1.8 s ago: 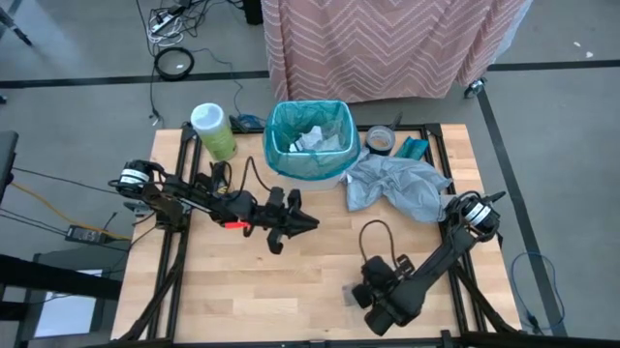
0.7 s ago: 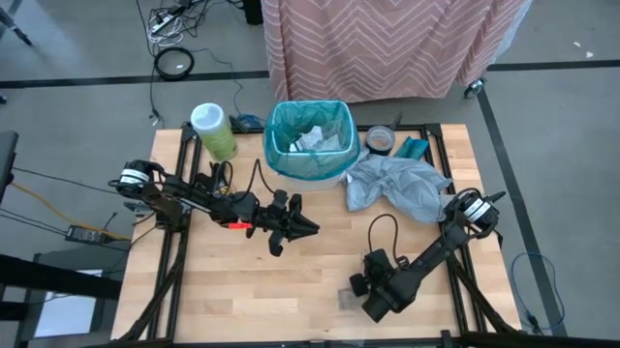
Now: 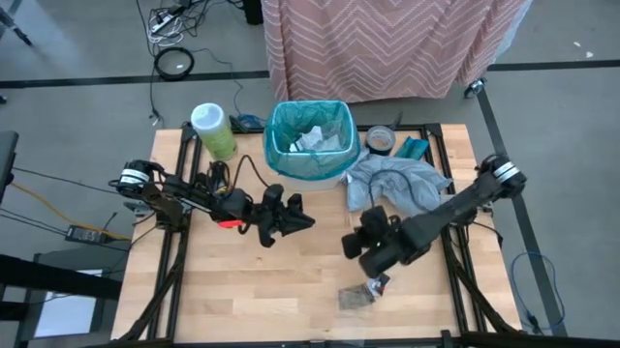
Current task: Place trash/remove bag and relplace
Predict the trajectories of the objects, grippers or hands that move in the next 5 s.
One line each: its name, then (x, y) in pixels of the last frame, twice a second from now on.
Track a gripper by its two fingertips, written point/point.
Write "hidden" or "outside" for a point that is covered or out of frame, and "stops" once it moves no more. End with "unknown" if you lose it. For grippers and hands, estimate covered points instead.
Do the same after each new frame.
dark and white snack wrapper: (378, 282) (378, 282) (378, 282) (378, 282) (378, 282) (378, 282) (378, 282) (377, 283) (362, 274) (322, 215) (317, 130)
brown packet: (356, 297) (356, 297) (356, 297) (356, 297) (356, 297) (356, 297) (356, 297) (355, 297) (349, 297) (340, 297) (340, 297)
small clear plastic scrap: (354, 218) (336, 162) (322, 118) (321, 130) (321, 139) stops
robot's left gripper: (314, 222)/(312, 224) (290, 217)/(288, 218) (263, 202)/(263, 202) (241, 195)/(241, 195) (245, 189)/(245, 189) (247, 181)/(247, 182) (248, 178)/(247, 178) stops
robot's right gripper: (355, 228)/(355, 228) (338, 162)/(338, 162) (327, 122)/(327, 122) (321, 131)/(327, 126) (370, 221)/(373, 214) (396, 268)/(401, 258) (387, 281)/(392, 273) (383, 282)/(388, 275) (375, 284)/(375, 284) (329, 241)/(329, 241) (327, 117)/(327, 117)

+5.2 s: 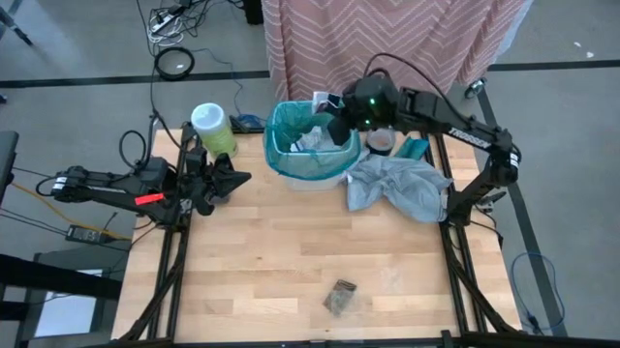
dark and white snack wrapper: (326, 102) (328, 142) stops
brown packet: (340, 297) (340, 297) (340, 297) (340, 297) (340, 297) (339, 296) (333, 266) (322, 190) (312, 115) (320, 139) (324, 148)
robot's right gripper: (332, 114)/(332, 114) (325, 152)/(329, 146) (342, 261)/(345, 252) (344, 283)/(348, 276) (346, 280)/(351, 273) (342, 288)/(347, 281) (340, 280)/(340, 280) (303, 206)/(303, 206) (325, 114)/(326, 113) (316, 161)/(318, 153) (346, 279)/(347, 271)

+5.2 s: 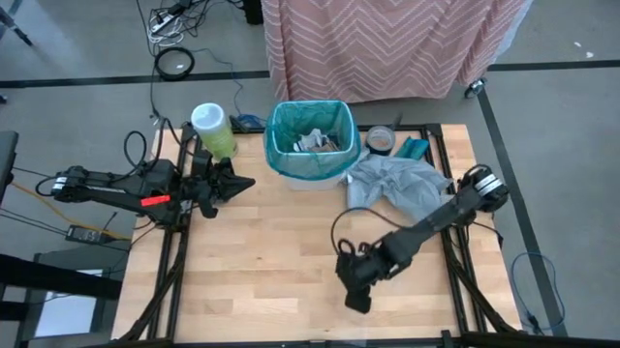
clear plastic pouch: (349, 334) (349, 334) (347, 335) (345, 335) (332, 311) (312, 246) (305, 136) (312, 137) (316, 141) stops
robot's right gripper: (351, 291)/(353, 283) (341, 301)/(343, 293) (344, 310)/(345, 301) (348, 312)/(350, 305) (343, 292)/(343, 292) (318, 234)/(318, 234) (323, 128)/(323, 128) (323, 117)/(327, 112) (348, 223)/(349, 215) (379, 276)/(384, 270) (381, 283)/(387, 278)

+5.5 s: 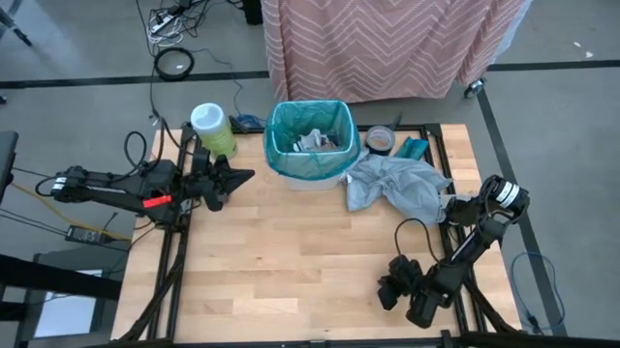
clear plastic wrapper: hidden hidden (391, 280) hidden hidden hidden (353, 230) (342, 183) (328, 120) (315, 125) (312, 134)
robot's left gripper: (255, 173)/(255, 173) (255, 173)/(255, 173) (255, 172)/(255, 173) (255, 176)/(255, 176) (255, 173)/(255, 174) (257, 175)/(257, 175) (258, 174)/(258, 175) (254, 165)/(254, 165) (251, 156)/(252, 156) (250, 152)/(250, 153) (245, 137)/(246, 137)
robot's right gripper: (380, 282)/(383, 279) (367, 267)/(367, 267) (355, 242)/(355, 242) (382, 266)/(386, 262) (381, 274)/(389, 268) (385, 269)/(385, 269) (361, 253)/(361, 253) (334, 181)/(334, 181) (324, 123)/(324, 123) (306, 125)/(309, 122) (311, 119)/(317, 114)

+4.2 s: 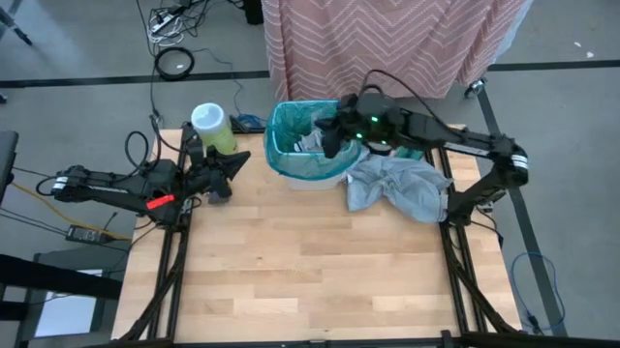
clear plastic wrapper: (319, 118) (312, 130) (312, 136) stops
robot's left gripper: (250, 153)/(250, 153) (248, 146)/(248, 147) (247, 135)/(248, 136) (245, 130)/(246, 130) (245, 129)/(246, 129) (245, 129)/(246, 129) (245, 129)/(246, 129) (245, 129)/(246, 129) (245, 129)/(246, 129) (252, 133)/(253, 132) (270, 124)/(271, 124)
robot's right gripper: (315, 124)/(315, 124) (303, 120)/(309, 115) (339, 128)/(346, 123) (366, 160)/(375, 158) (352, 173)/(358, 175) (351, 167)/(357, 169) (341, 170)/(347, 172) (344, 164)/(349, 166) (344, 166)/(344, 166) (342, 172)/(342, 172) (351, 171)/(351, 171)

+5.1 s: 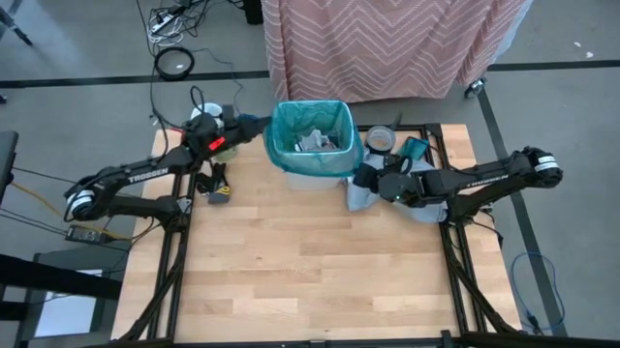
dark and white snack wrapper: (328, 142) (333, 143) (340, 144) stops
brown packet: (325, 148) (330, 149) (338, 151) stops
clear plastic pouch: (317, 141) (322, 143) (328, 147) stops
clear plastic wrapper: (313, 136) (317, 138) (323, 142) (322, 146) stops
teal trash bag: (313, 139) (319, 140) (326, 146) stops
white trash bin: (312, 146) (318, 147) (326, 150) stops
robot's left gripper: (272, 119)/(273, 118) (272, 122)/(273, 121) (292, 142)/(292, 141) (288, 150)/(287, 149) (282, 156)/(282, 155) (267, 129)/(267, 129) (265, 132)/(265, 130) (274, 140)/(273, 138) (279, 146)/(278, 144) stops
robot's right gripper: (354, 171)/(354, 171) (359, 165)/(359, 165) (360, 163)/(360, 163) (361, 163)/(361, 163) (361, 163)/(361, 163) (361, 165)/(361, 165) (362, 160)/(362, 160) stops

